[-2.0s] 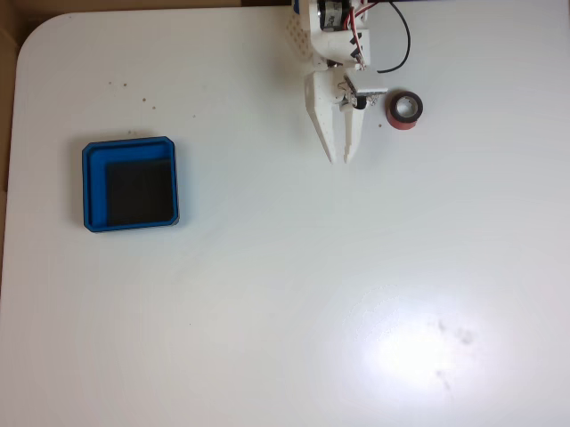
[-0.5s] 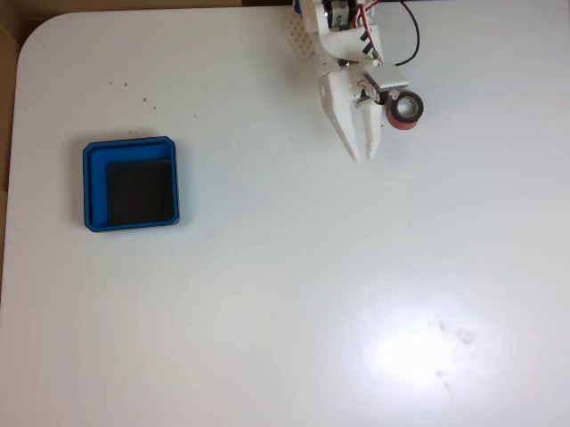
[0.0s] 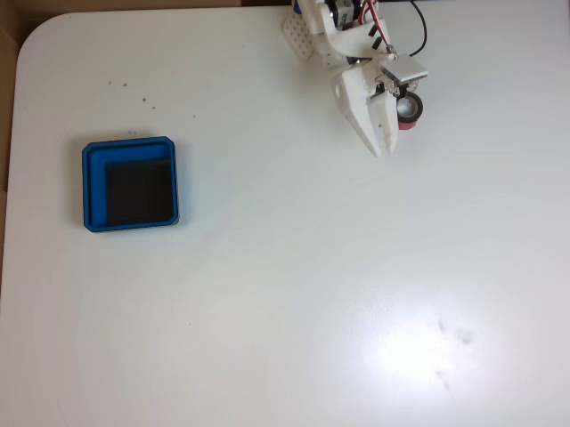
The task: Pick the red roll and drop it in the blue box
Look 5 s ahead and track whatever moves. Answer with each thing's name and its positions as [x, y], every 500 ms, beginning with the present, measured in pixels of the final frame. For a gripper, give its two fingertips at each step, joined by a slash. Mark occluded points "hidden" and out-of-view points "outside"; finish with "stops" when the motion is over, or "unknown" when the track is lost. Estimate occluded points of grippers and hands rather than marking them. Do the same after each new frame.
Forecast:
gripper: [385, 156]/[387, 155] [405, 148]/[407, 148] [424, 139]/[426, 138] [441, 128]/[442, 127] [434, 131]/[435, 130] [449, 117]/[450, 116] [459, 105]/[461, 104] [437, 108]/[439, 106] [430, 108]/[432, 106] [449, 103]/[450, 102] [424, 85]/[426, 83]

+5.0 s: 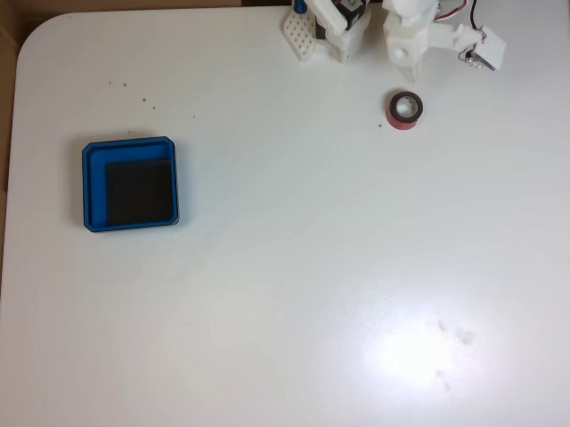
gripper: [424, 85]/[426, 83] [421, 83]/[423, 82] [423, 91]/[425, 89] [422, 104]/[429, 98] [421, 104]/[432, 95] [421, 104]/[437, 91] [413, 108]/[430, 95] [418, 114]/[435, 102] [414, 114]/[430, 102] [417, 116]/[433, 104] [411, 115]/[428, 102]

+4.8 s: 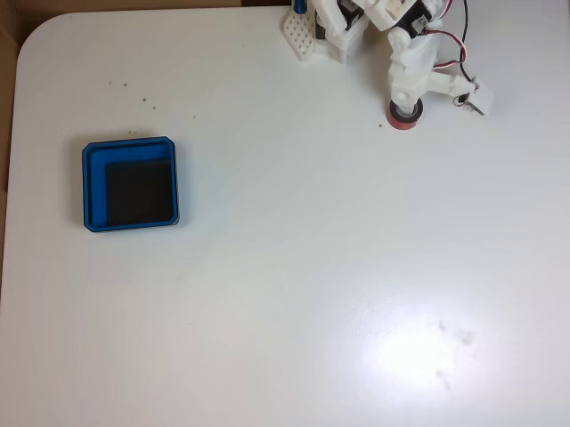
red tape roll: [404, 110] [402, 112] [400, 114] [415, 119] [406, 122] [335, 129] [245, 139] [197, 137] [178, 127] [147, 152] [128, 171]
gripper: [417, 116]/[433, 104] [411, 114]/[427, 102] [411, 113]/[412, 112] [418, 115]/[418, 115] [437, 123]/[437, 123] [339, 151]/[339, 151] [244, 166]/[244, 166] [199, 153]/[199, 153] [177, 132]/[177, 132] [151, 163]/[151, 163] [133, 183]/[133, 183]

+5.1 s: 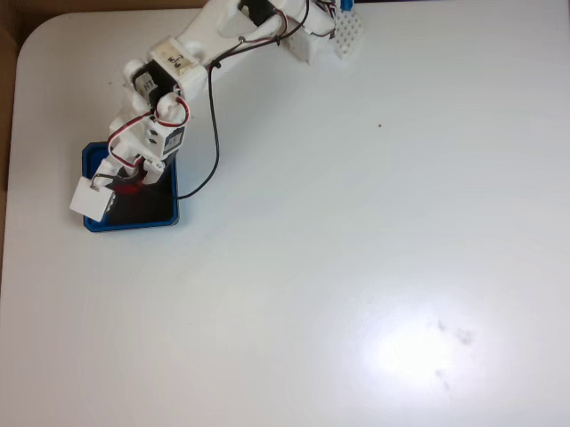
red tape roll: [126, 174] [135, 165] [135, 164] [141, 169] [150, 175] stops
gripper: [135, 181]/[135, 181] [143, 170]/[143, 170] [137, 174]/[137, 174] [137, 174]/[138, 175] [137, 174]/[140, 180] [144, 147]/[148, 153] [174, 122]/[178, 128] [221, 122]/[226, 127] [245, 142]/[252, 145] [273, 155]/[280, 158] [280, 158]/[287, 160]

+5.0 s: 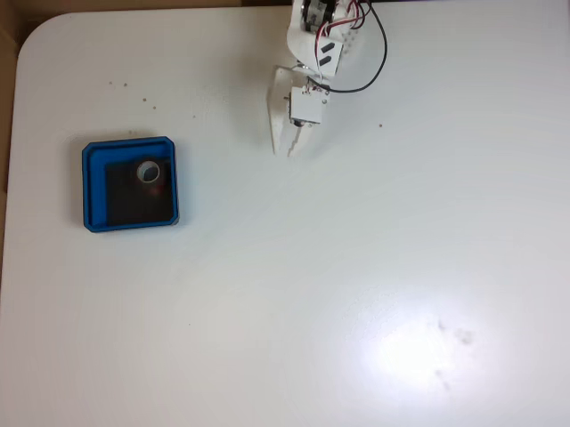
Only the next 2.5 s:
gripper: [280, 158]/[287, 160] [319, 164]/[327, 164] [320, 164]/[327, 164] [325, 164]/[332, 164] [325, 164]/[332, 164] unknown

